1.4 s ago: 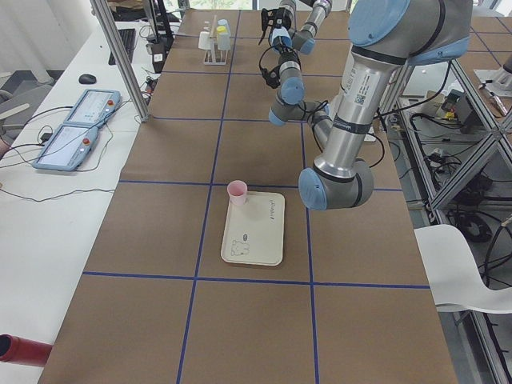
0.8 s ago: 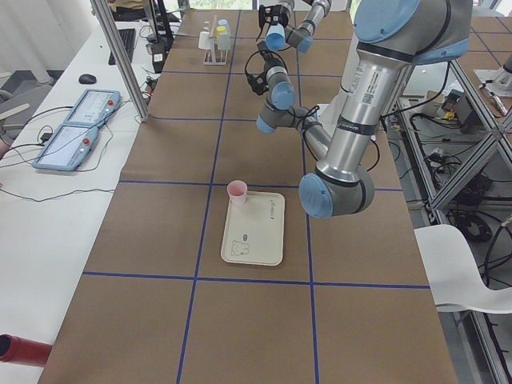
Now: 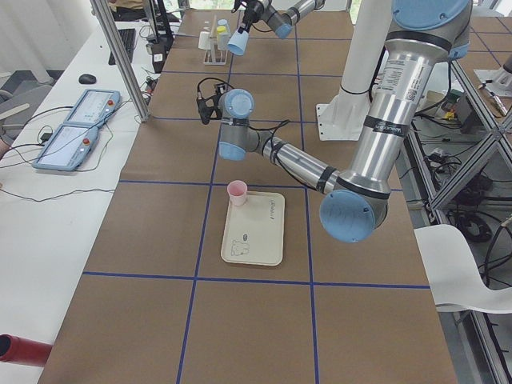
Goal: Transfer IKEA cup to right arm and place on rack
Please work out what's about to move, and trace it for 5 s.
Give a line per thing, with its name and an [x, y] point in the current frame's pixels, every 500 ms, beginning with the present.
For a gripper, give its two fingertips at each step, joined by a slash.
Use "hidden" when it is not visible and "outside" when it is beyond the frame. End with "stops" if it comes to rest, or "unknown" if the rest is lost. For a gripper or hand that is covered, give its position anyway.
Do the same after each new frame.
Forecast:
light blue cup: [238, 42] [225, 30] [213, 17] [205, 12] [201, 13] [200, 16] [202, 19] [203, 21] [205, 23] [206, 27] [206, 29]
robot's left gripper: [223, 117]/[218, 94] [207, 150]/[205, 127] [209, 174]/[208, 152] [216, 187]/[215, 166] [216, 188]/[215, 166] [216, 188]/[214, 166] [216, 188]/[214, 166] [216, 188]/[214, 166] [216, 187]/[214, 166] [216, 189]/[215, 167] [220, 197]/[218, 175]
robot's right gripper: [239, 34]/[238, 43] [220, 23]/[219, 25] [212, 14]/[211, 11] [202, 8]/[202, 2] [198, 12]/[198, 7] [200, 16]/[200, 11] [201, 19]/[202, 14] [202, 20]/[203, 15] [203, 22]/[204, 17] [205, 25]/[206, 20] [205, 28]/[206, 22]

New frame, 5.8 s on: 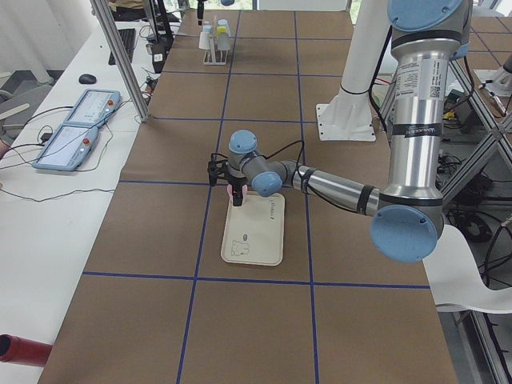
pink cup: [237, 193] [237, 192] [238, 190] [240, 172] [242, 137] [245, 102] [254, 82] [262, 63] [271, 43] [274, 41] [277, 39]
robot's left gripper: [236, 205]/[234, 186] [239, 206]/[238, 191] [241, 202]/[240, 197] [241, 188]/[241, 187] [240, 155]/[240, 155] [251, 109]/[250, 108] [255, 85]/[255, 84] [272, 66]/[272, 65] [276, 52]/[276, 51] [278, 49]/[278, 48] [283, 47]/[282, 46]
robot's right gripper: [200, 26]/[201, 20] [200, 21]/[201, 17] [202, 18]/[204, 14] [208, 20]/[210, 17] [218, 36]/[221, 33] [238, 44]/[242, 45] [250, 38]/[253, 48] [262, 31]/[261, 46] [276, 29]/[272, 47] [281, 27]/[277, 47] [279, 26]/[276, 47]

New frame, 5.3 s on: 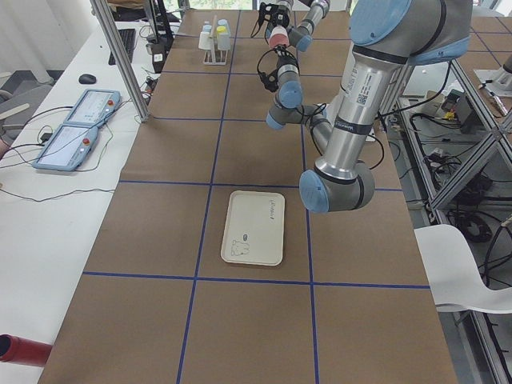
pink cup: [278, 38] [278, 38] [278, 38] [258, 36] [233, 33] [208, 30] [199, 15] [197, 10] [199, 11] [201, 13] [202, 16]
robot's left gripper: [284, 47]/[283, 46] [284, 46]/[284, 46] [284, 49]/[282, 46] [277, 64]/[266, 47] [253, 102]/[246, 82] [227, 134]/[223, 113] [215, 160]/[213, 139] [216, 174]/[215, 154] [217, 180]/[217, 160] stops
robot's right gripper: [278, 26]/[275, 46] [280, 28]/[278, 47] [281, 30]/[278, 46] [269, 29]/[266, 44] [235, 37]/[234, 45] [211, 31]/[212, 31] [199, 14]/[201, 10] [195, 8]/[196, 3] [199, 12]/[200, 7] [201, 16]/[202, 11] [203, 17]/[203, 12]

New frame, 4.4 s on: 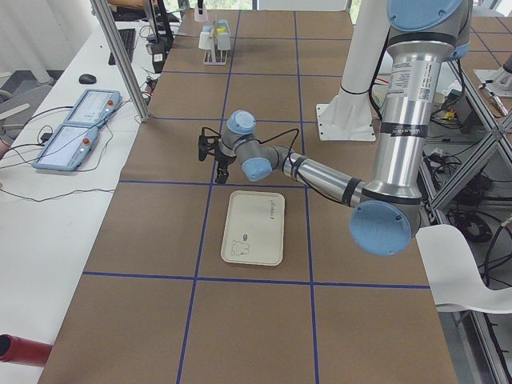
pink cup: [201, 13] [202, 16] [204, 18] [206, 21] [207, 23] stops
robot's left gripper: [217, 181]/[217, 161] [217, 181]/[217, 161] [217, 182]/[217, 162] [217, 181]/[217, 161] [216, 181]/[216, 161] [214, 196]/[218, 176] [225, 227]/[232, 206] [229, 248]/[238, 223] [239, 258]/[246, 232] [238, 263]/[243, 236] [236, 268]/[240, 240]
robot's right gripper: [201, 15]/[202, 10] [203, 17]/[203, 12] [205, 18]/[206, 14] [208, 23]/[209, 18] [209, 24]/[209, 18] [206, 18]/[206, 12] [221, 13]/[221, 7] [236, 12]/[237, 6] [242, 13]/[242, 7] stops

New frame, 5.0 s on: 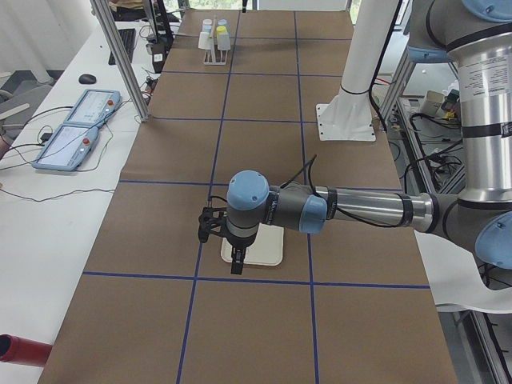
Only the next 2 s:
robot's left gripper: [236, 268]/[240, 240] [237, 254]/[241, 226] [237, 250]/[241, 222] [237, 244]/[242, 216] [235, 238]/[240, 210]

